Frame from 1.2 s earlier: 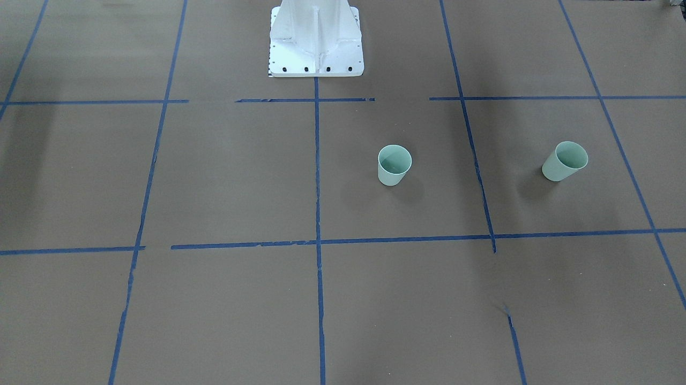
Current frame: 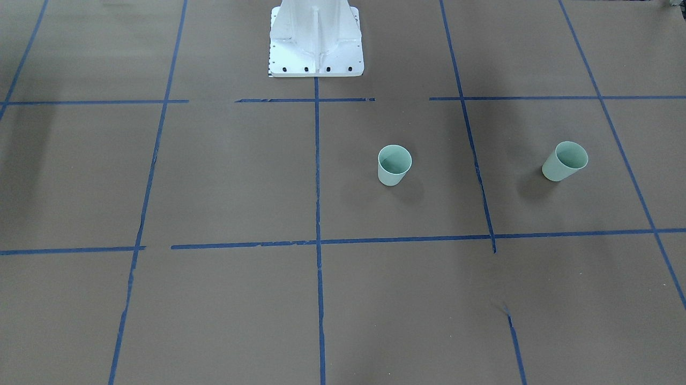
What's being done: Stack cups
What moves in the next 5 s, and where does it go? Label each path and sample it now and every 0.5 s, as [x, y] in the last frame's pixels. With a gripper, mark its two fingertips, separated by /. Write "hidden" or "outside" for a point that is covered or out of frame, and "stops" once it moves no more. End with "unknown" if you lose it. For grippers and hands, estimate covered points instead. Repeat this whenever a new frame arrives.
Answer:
mint green cup: [565, 160] [565, 160] [565, 160] [565, 160] [565, 160] [558, 157] [536, 148] [514, 139] [456, 141] [417, 146] [408, 152]
robot's left gripper: outside [668, 148]/[631, 144] [620, 156]/[585, 154] [606, 160]/[572, 159] [594, 161]/[566, 160] [578, 161]/[575, 161] [569, 150]/[567, 150] [536, 137]/[535, 137] [459, 136]/[457, 136] [428, 143]/[427, 143] [422, 147]/[421, 147]

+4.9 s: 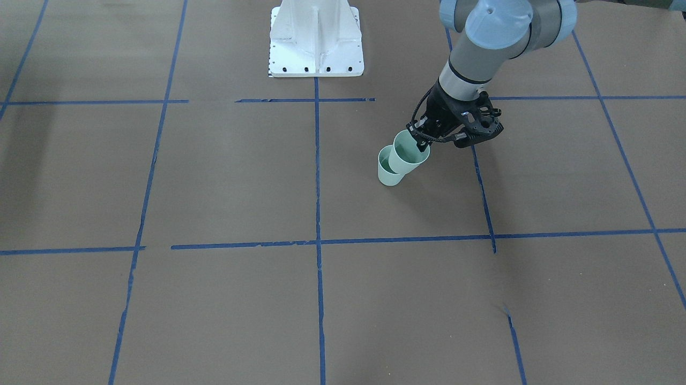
mint green cup: [408, 152] [403, 156] [397, 160] stops
robot's left gripper: [422, 147]/[421, 147] [419, 146]/[418, 146] [416, 144]/[414, 145] [432, 139]/[406, 146] [488, 136]/[450, 138] [610, 140]/[568, 136] outside/[671, 118] outside outside stops

